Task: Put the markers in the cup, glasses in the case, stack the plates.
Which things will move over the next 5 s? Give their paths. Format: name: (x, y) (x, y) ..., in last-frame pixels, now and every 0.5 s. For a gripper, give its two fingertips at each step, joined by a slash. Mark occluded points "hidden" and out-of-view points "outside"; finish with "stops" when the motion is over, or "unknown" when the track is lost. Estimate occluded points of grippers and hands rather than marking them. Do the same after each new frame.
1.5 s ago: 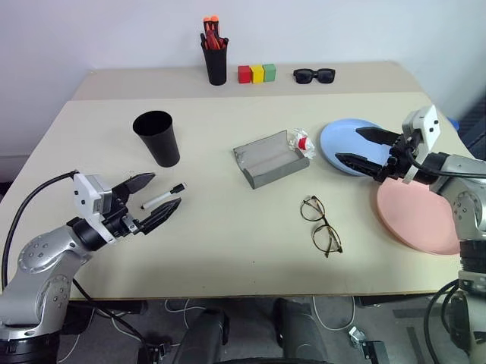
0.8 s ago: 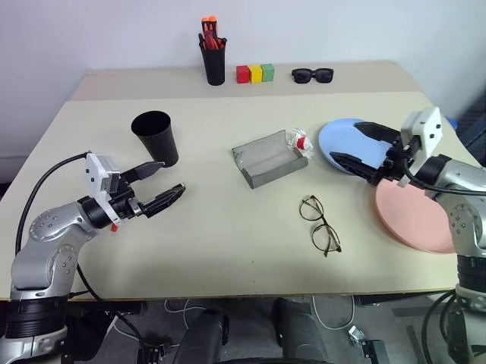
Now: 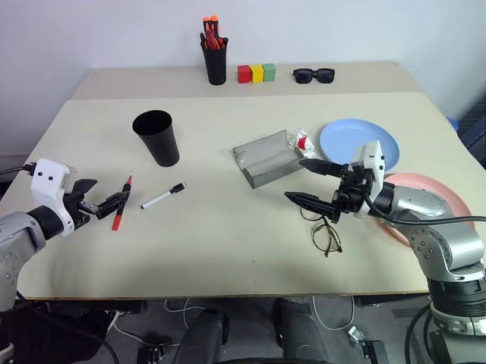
red and black marker: (121, 204) (121, 204) (121, 204) (115, 199) (100, 165) (94, 69) (126, 71) (140, 90) (145, 118) (150, 146) (150, 146)
left gripper: (97, 181)/(128, 193) (113, 184)/(133, 192) (129, 187)/(138, 192) (126, 182)/(128, 185) (106, 146)/(109, 149) (92, 48)/(97, 53) (122, 52)/(128, 56) (137, 78)/(146, 85) (148, 117)/(161, 131) (158, 156)/(176, 178) (172, 173)/(186, 190)
right gripper: (299, 162)/(284, 193) (300, 164)/(284, 195) (300, 166)/(284, 196) (302, 165)/(284, 195) (303, 157)/(285, 187) (306, 133)/(286, 163) (311, 133)/(290, 162) (315, 139)/(294, 166) (317, 149)/(299, 178) (320, 160)/(304, 191) (320, 160)/(303, 190)

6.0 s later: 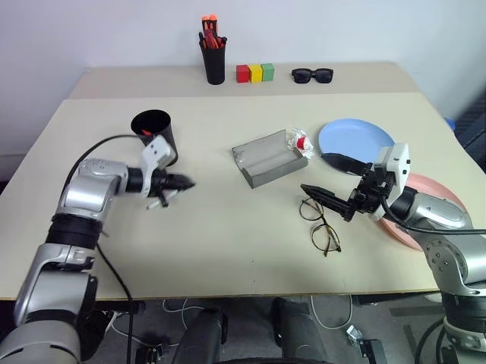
white marker with black cap: (169, 196) (197, 96) (142, 72) (141, 97) (141, 113) hidden hidden (160, 138) stops
gray glasses case: (270, 159) (270, 159) (270, 159) (270, 159) (270, 159) (270, 159) (270, 159) (270, 159) (268, 160) (264, 161) (235, 173)
left gripper: (191, 180)/(195, 184) (207, 62)/(213, 67) (136, 33)/(144, 36) (132, 64)/(140, 66) (132, 80)/(140, 81) (171, 83)/(183, 93) (221, 87)/(238, 108) (261, 124)/(279, 147) (269, 158)/(283, 174) (270, 175)/(274, 178) (229, 185)/(233, 190)
right gripper: (320, 155)/(300, 185) (320, 149)/(298, 179) (320, 151)/(298, 180) (318, 152)/(298, 181) (318, 152)/(298, 181) (322, 148)/(300, 177) (326, 144)/(303, 173) (336, 147)/(311, 174) (347, 154)/(320, 179) (348, 152)/(321, 178) (342, 152)/(317, 179)

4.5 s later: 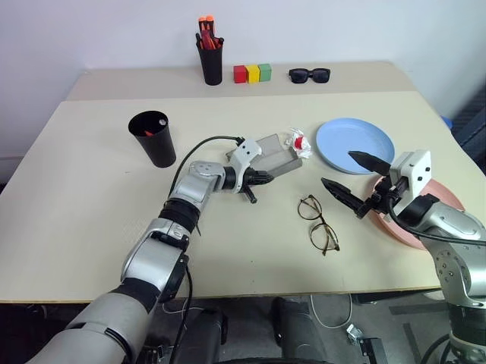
gray glasses case: (264, 161) (235, 173) (235, 187) stops
tortoiseshell eyeglasses: (320, 225) (320, 225) (320, 225) (320, 225) (320, 225) (324, 224) (328, 223) (325, 219) (282, 161) (240, 168) (239, 188)
left gripper: (270, 175)/(274, 178) (229, 185)/(233, 190) (228, 199)/(231, 205) (236, 180)/(233, 212) (205, 164)/(209, 195) (202, 163)/(206, 195) (198, 161)/(204, 195) (196, 159)/(203, 193) (176, 167)/(184, 197) (166, 173)/(175, 203) (168, 170)/(178, 201)
right gripper: (348, 152)/(321, 178) (342, 152)/(317, 179) (342, 153)/(316, 180) (339, 158)/(314, 186) (338, 180)/(315, 209) (336, 193)/(321, 212) (334, 206)/(327, 216) (330, 209)/(326, 214) (288, 152)/(284, 157) (243, 160)/(240, 164) (241, 179)/(238, 183)

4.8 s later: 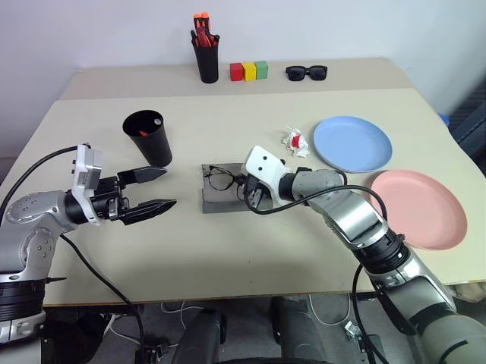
gray glasses case: (238, 188) (241, 188) (242, 188) (243, 189) (243, 189) (243, 189) (243, 191) (244, 194) (246, 199) (249, 215) (249, 215)
tortoiseshell eyeglasses: (235, 184) (244, 193) (244, 195) (244, 197) (244, 197) (244, 197) (244, 199) (245, 202) (247, 205) hidden hidden
left gripper: (167, 171)/(177, 201) (169, 169)/(179, 200) (169, 166)/(180, 196) (169, 163)/(180, 192) (202, 142)/(212, 154) (234, 146)/(239, 150) (238, 153)/(242, 156) (235, 158)/(239, 162) (235, 167)/(238, 171) (236, 196)/(240, 201) (246, 146)/(252, 158)
right gripper: (238, 176)/(235, 180) (246, 184)/(243, 188) (248, 164)/(240, 183) (251, 144)/(237, 177) (296, 147)/(275, 173) (310, 153)/(288, 179) (309, 154)/(286, 180) (307, 153)/(283, 179) (305, 152)/(281, 179) (305, 151)/(282, 177) (336, 140)/(308, 164)

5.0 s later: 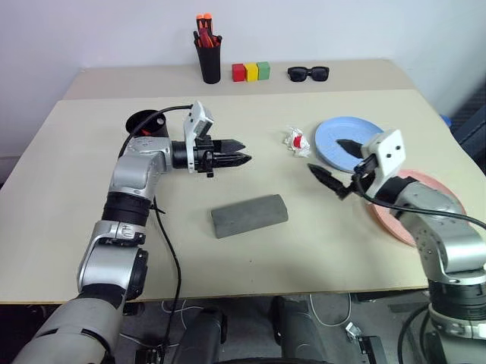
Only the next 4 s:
red and black marker: (153, 146) hidden hidden hidden hidden hidden hidden hidden (140, 151)
pink plate: (423, 212) (420, 209) (424, 206) (392, 177) (360, 148) (354, 143) (343, 135) (336, 130) (335, 130)
crumpled white and red paper: (299, 143) (299, 143) (299, 143) (299, 143) (299, 143) (297, 141) (290, 138) (301, 134) (325, 129)
left gripper: (246, 146)/(252, 158) (235, 147)/(239, 167) (226, 148)/(229, 176) (221, 146)/(226, 175) (217, 145)/(224, 175) (212, 140)/(224, 169) stops
right gripper: (336, 140)/(308, 164) (363, 179)/(347, 193) (388, 208)/(384, 213) (364, 176)/(351, 188) (339, 144)/(319, 162) (310, 126)/(291, 140) (295, 133)/(287, 142) (307, 130)/(299, 138) (327, 120)/(313, 130)

